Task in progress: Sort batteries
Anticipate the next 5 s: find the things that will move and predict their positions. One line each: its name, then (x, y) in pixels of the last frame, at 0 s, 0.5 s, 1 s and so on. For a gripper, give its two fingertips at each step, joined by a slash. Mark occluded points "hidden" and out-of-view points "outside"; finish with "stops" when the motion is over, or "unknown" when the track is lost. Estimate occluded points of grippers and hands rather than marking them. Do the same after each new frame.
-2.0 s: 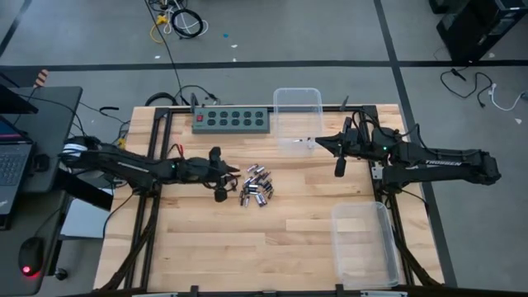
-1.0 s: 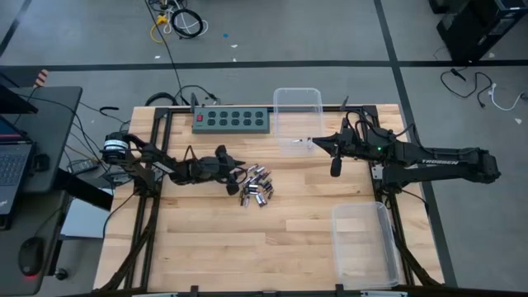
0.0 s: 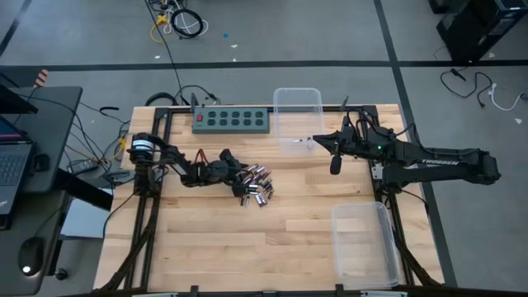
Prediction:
silver cylindrical battery: (252, 167) (252, 168) (251, 167) (250, 157) (255, 153) (271, 157) (276, 143) (282, 129) (287, 115) (291, 122) (290, 120)
robot's left gripper: (249, 166)/(251, 173) (249, 168)/(250, 172) (250, 169)/(250, 170) (247, 159)/(248, 160) (250, 156)/(250, 157) (266, 156)/(267, 158) (276, 129)/(276, 131) (271, 117)/(271, 118) (284, 115)/(285, 116) (285, 122)/(286, 124) (286, 120)/(286, 122)
robot's right gripper: (313, 138)/(313, 138) (313, 138)/(313, 138) (316, 130)/(316, 130) (301, 131)/(301, 131) (295, 136)/(295, 136) (309, 136)/(309, 136) (317, 137)/(317, 137) (321, 135)/(321, 135) (323, 138)/(323, 138) (323, 139)/(323, 139) (325, 135)/(325, 135)

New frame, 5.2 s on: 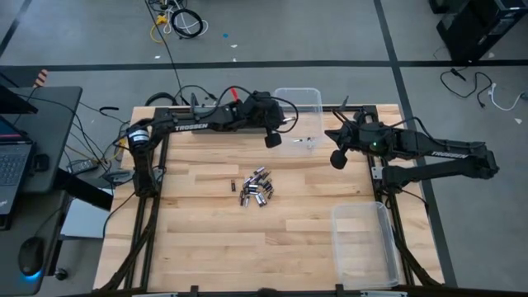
silver cylindrical battery: (289, 119) (285, 120) (289, 122) (289, 122) (296, 127) (303, 132) (305, 133) stops
robot's left gripper: (283, 118)/(284, 120) (280, 120)/(281, 122) (283, 121)/(283, 123) (283, 122)/(284, 125) (284, 120)/(285, 126) (272, 128)/(273, 136) (239, 150)/(242, 157) (234, 166)/(236, 172) (226, 183)/(227, 189) (239, 176)/(240, 182) (246, 175)/(247, 181)
robot's right gripper: (325, 133)/(325, 133) (328, 128)/(328, 127) (323, 128)/(323, 128) (323, 123)/(323, 123) (322, 123)/(322, 123) (321, 117)/(321, 117) (314, 125)/(314, 125) (308, 129)/(308, 129) (296, 141)/(296, 141) (296, 144)/(296, 144) (297, 146)/(297, 146)

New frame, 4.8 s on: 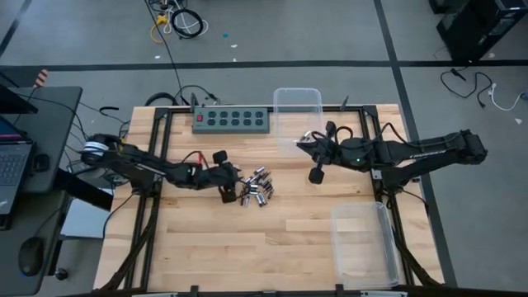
small dark battery: (248, 180) (248, 180) (248, 179) (248, 177) (250, 166) (261, 140) (287, 118) (293, 112) (289, 114) (288, 118) (288, 121)
robot's left gripper: (241, 172)/(242, 177) (247, 177)/(248, 182) (245, 174)/(247, 179) (244, 173)/(244, 174) (249, 166)/(249, 166) (257, 142)/(257, 143) (290, 114)/(290, 115) (290, 109)/(290, 110) (286, 112)/(286, 113) (283, 119)/(284, 120) (287, 121)/(287, 122)
robot's right gripper: (297, 146)/(297, 146) (298, 145)/(298, 145) (298, 144)/(298, 144) (299, 144)/(299, 144) (299, 145)/(300, 145) (305, 138)/(305, 138) (319, 130)/(319, 130) (323, 133)/(323, 133) stops

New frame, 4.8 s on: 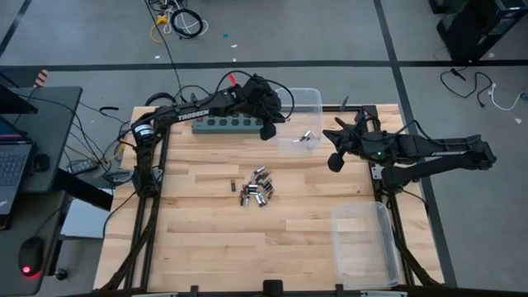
small dark battery: (286, 120) (290, 124) (293, 128) (289, 132) (284, 138) stops
robot's left gripper: (283, 119)/(284, 121) (290, 128)/(290, 129) (290, 127)/(290, 129) (291, 124)/(291, 129) (286, 147)/(284, 153) (252, 175)/(251, 179) (252, 172)/(253, 176) (250, 175)/(251, 179) stops

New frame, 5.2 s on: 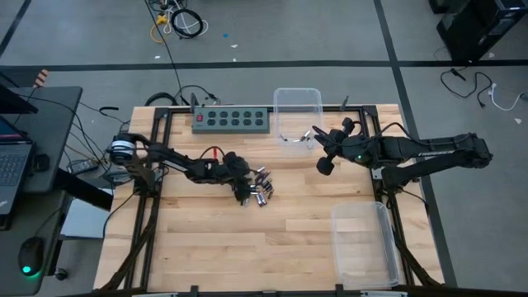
silver cylindrical battery: (259, 171) (259, 171) (259, 170) (258, 169) (257, 165) (258, 153) (274, 137) (287, 126) (288, 131) stops
small silver battery: (253, 178) (252, 178) hidden hidden hidden hidden hidden (239, 181) stops
robot's left gripper: (249, 172)/(251, 178) (256, 168)/(257, 174) (256, 168)/(257, 174) (255, 166)/(255, 169) (253, 162)/(254, 164) (259, 151)/(259, 153) (272, 134)/(272, 136) (286, 126)/(286, 128) (284, 129)/(285, 131) stops
robot's right gripper: (315, 138)/(315, 138) (315, 138)/(315, 138) (315, 137)/(315, 137) (311, 133)/(311, 133) (309, 128)/(309, 128) (311, 124)/(311, 124) (313, 118)/(313, 118) (323, 117)/(323, 117) stops

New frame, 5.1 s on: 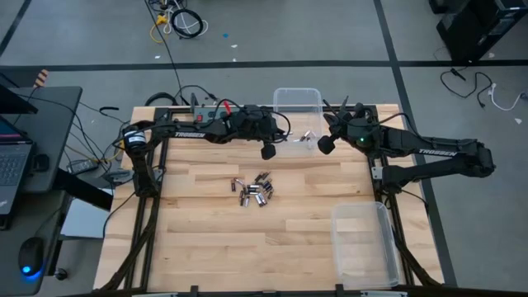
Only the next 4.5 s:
silver cylindrical battery: (286, 134) (286, 135) (286, 137) (290, 149) stops
robot's left gripper: (284, 133)/(284, 135) (284, 132)/(284, 135) (284, 130)/(285, 135) (280, 125)/(281, 132) (247, 176)/(246, 183) (249, 179)/(248, 186) (251, 181)/(251, 187) stops

